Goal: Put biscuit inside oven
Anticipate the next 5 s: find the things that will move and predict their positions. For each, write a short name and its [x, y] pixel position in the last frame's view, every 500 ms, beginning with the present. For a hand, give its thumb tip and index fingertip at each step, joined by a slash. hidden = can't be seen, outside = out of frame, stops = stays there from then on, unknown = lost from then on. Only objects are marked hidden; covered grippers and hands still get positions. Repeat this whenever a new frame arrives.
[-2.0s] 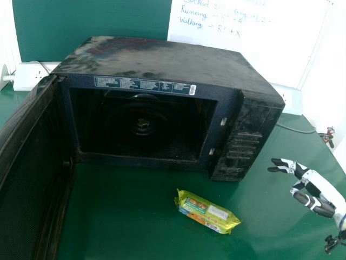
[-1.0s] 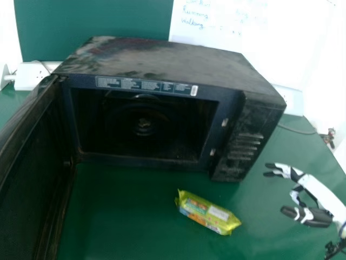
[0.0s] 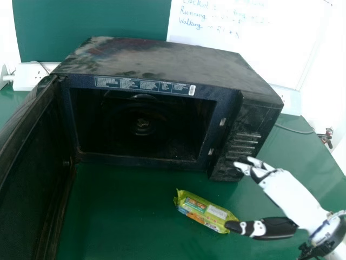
green biscuit packet: [207, 212] [207, 212] [207, 212] [207, 212] [207, 212] [207, 212] [207, 212] [207, 212] [206, 210] [202, 205] [199, 199]
right robot hand: [225, 225]/[227, 163] [207, 227]/[209, 167] [195, 226]/[204, 170] [193, 224]/[203, 172] [194, 222]/[204, 175] [194, 220]/[204, 177] [194, 221]/[203, 180] [196, 224]/[204, 187] [197, 222]/[206, 188] [194, 217]/[205, 184] [191, 212]/[204, 181]

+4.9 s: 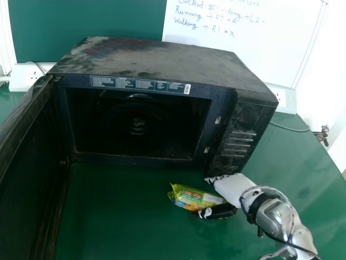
green biscuit packet: [200, 200] [200, 198] [204, 206] [203, 202] [202, 183] [202, 174] [195, 166] [170, 155] [154, 141] [145, 126] [146, 116]
right robot hand: [192, 213]/[204, 181] [189, 205]/[204, 184] [185, 201]/[207, 191] [187, 194]/[208, 187] [196, 165]/[208, 171] [203, 150]/[210, 163] [196, 140]/[203, 156] [169, 128]/[177, 143] [151, 114]/[161, 129] [141, 103]/[153, 115] [142, 97]/[154, 109]

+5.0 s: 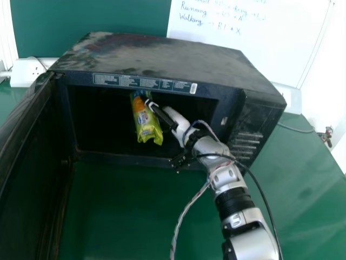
green biscuit packet: [146, 116] [147, 122] [146, 128] [148, 122] [147, 118] [137, 121] [129, 125] [127, 127] [128, 128] [129, 128] [131, 128]
right robot hand: [142, 97]/[154, 109] [138, 107]/[154, 113] [134, 118]/[152, 116] [136, 110]/[155, 112] [136, 104]/[156, 107] [136, 105]/[156, 104] [135, 105]/[156, 100] [133, 102]/[150, 96] [142, 103]/[154, 94] [151, 111]/[159, 100] [161, 122]/[166, 109]

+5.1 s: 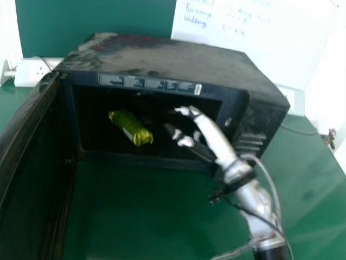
black microwave door: [31, 183] [31, 183] [31, 183] [31, 183] [31, 183] [31, 183] [31, 183] [34, 184] [42, 187] [57, 188] [86, 185]
right robot hand: [165, 125]/[169, 112] [178, 160]/[174, 135] [198, 185]/[184, 155] [239, 179]/[207, 159] [280, 173]/[230, 164] [322, 167]/[254, 168] [324, 164]/[257, 166] [324, 164]/[257, 166] [317, 164]/[257, 166] [314, 163]/[257, 166] [314, 165]/[257, 166]
left robot hand: outside outside outside outside outside outside outside outside outside [24, 226]/[39, 169] [30, 234]/[54, 173]

